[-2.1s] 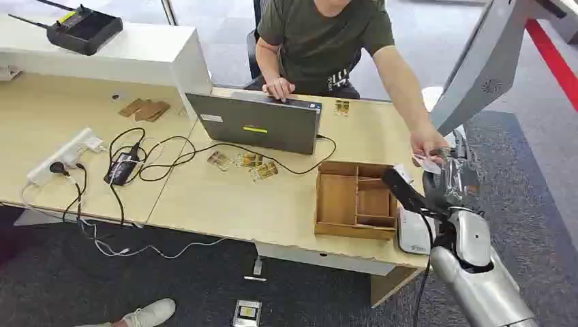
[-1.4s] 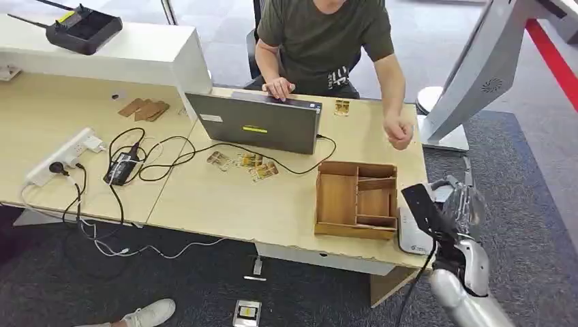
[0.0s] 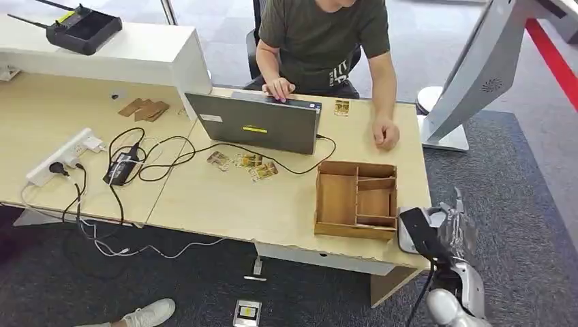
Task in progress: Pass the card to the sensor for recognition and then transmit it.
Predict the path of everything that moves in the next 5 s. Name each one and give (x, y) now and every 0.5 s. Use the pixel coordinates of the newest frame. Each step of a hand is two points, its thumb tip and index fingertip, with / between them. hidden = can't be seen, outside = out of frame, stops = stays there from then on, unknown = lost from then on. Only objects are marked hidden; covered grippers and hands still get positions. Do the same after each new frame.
white ID card: (433, 216) (409, 163) (396, 153) (382, 143) (368, 134) (362, 95) (376, 112) hidden hidden hidden hidden
robot hand: (429, 219)/(443, 205) (404, 167)/(415, 153) (400, 157)/(413, 143) (396, 146)/(412, 134) (392, 136)/(410, 125) (380, 223)/(402, 165) (377, 244)/(396, 191) (375, 249)/(391, 199) (377, 248)/(392, 199) (380, 245)/(394, 198) (382, 241)/(395, 202)
human hand on the right: (378, 140)/(384, 146) (377, 141)/(383, 146) (368, 132)/(371, 143) (359, 123)/(359, 139) (350, 115)/(347, 136) (365, 92)/(369, 98) (368, 119)/(375, 126) (364, 122)/(375, 131) stops

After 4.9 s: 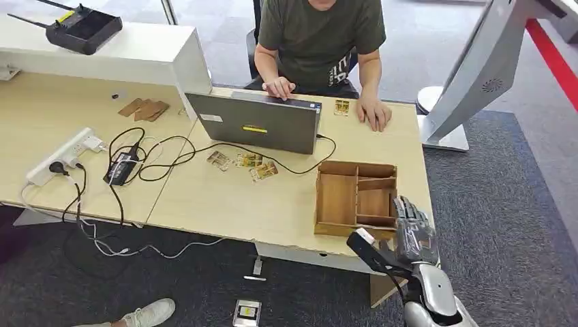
robot hand: (382, 243)/(396, 199) (384, 235)/(395, 213) (393, 220)/(399, 202) (395, 210)/(401, 193) (397, 209)/(403, 189) (391, 239)/(413, 185) (374, 246)/(392, 191) (358, 252)/(371, 198) (348, 253)/(359, 201) (353, 251)/(364, 199) (357, 252)/(368, 201)

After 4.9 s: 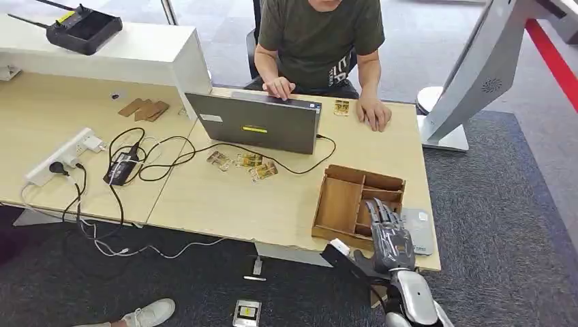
pale key card: hidden hidden hidden (369, 238) (368, 229) (365, 187) (357, 154) (350, 147) (350, 137) (351, 124) (353, 112)
robot hand: (356, 252)/(367, 201) (361, 251)/(373, 201) (369, 243)/(373, 214) (370, 240)/(366, 234) (371, 234)/(371, 223) (368, 193)/(371, 179) (363, 161)/(368, 147) (359, 155)/(365, 139) outside outside outside
human hand on the right: (361, 120)/(374, 129) (361, 120)/(374, 129) (361, 120)/(374, 129) (361, 120)/(374, 129) (361, 120)/(374, 129) (362, 120)/(375, 128) (341, 110)/(347, 134) (343, 132)/(351, 144) (346, 130)/(354, 138) (348, 120)/(355, 127) (349, 110)/(356, 116)

